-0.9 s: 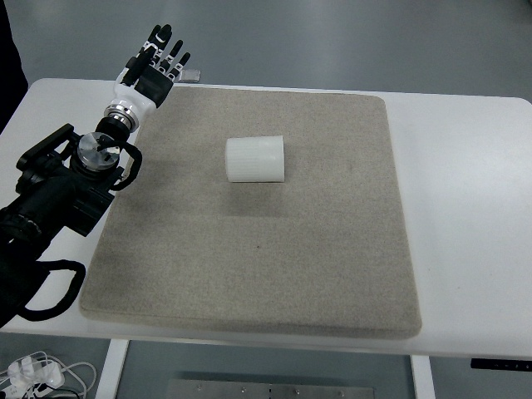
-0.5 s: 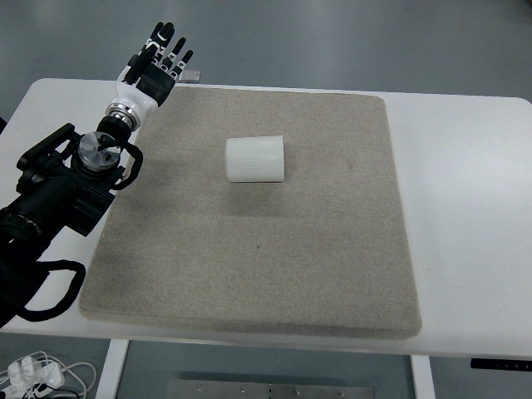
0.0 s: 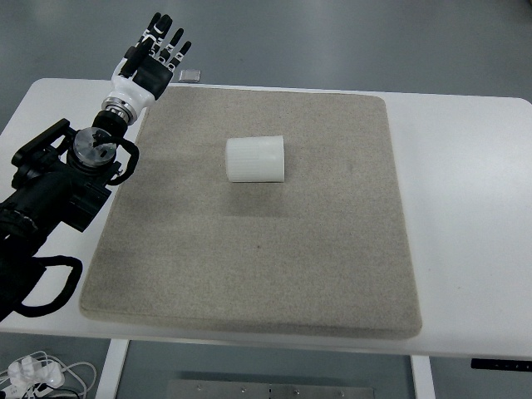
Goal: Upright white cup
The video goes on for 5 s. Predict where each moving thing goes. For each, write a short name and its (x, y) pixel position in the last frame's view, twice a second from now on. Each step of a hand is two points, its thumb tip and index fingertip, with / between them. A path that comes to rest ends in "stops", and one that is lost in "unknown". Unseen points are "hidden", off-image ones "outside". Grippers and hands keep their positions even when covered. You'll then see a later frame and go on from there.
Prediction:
white cup: (255, 159) (255, 159) (255, 159) (255, 159) (255, 159) (255, 159) (255, 159) (254, 161) (254, 156) (255, 123) (235, 71)
black and white robot hand: (150, 39)/(158, 13) (196, 27)/(201, 0) (277, 68)/(277, 10) (263, 146)/(289, 88) (248, 167)/(284, 116) (257, 173)/(294, 123) (261, 183)/(298, 137) (264, 190)/(300, 146) (267, 182)/(295, 153) (271, 142)/(291, 112) (250, 70)/(259, 35)

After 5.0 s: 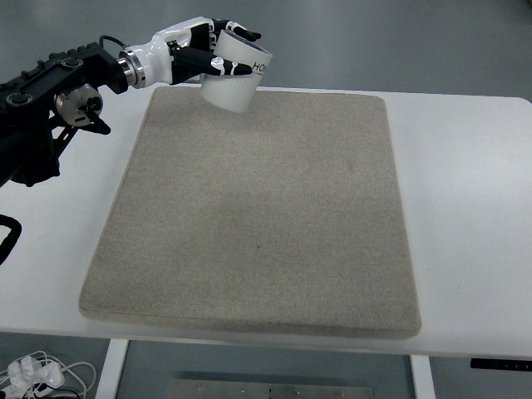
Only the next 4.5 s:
white cup: (236, 72) (209, 65) (207, 80) (221, 110) (227, 131) (233, 143) (237, 149) (244, 154) (247, 158) (245, 160)
black and white robot hand: (251, 71)/(261, 36) (217, 60)/(225, 17) (217, 80)/(223, 31) (235, 114)/(235, 67) (244, 137)/(241, 90) (250, 147)/(247, 100) (256, 145)/(249, 88) (257, 135)/(248, 70) (218, 77)/(198, 27) (179, 25)/(146, 0)

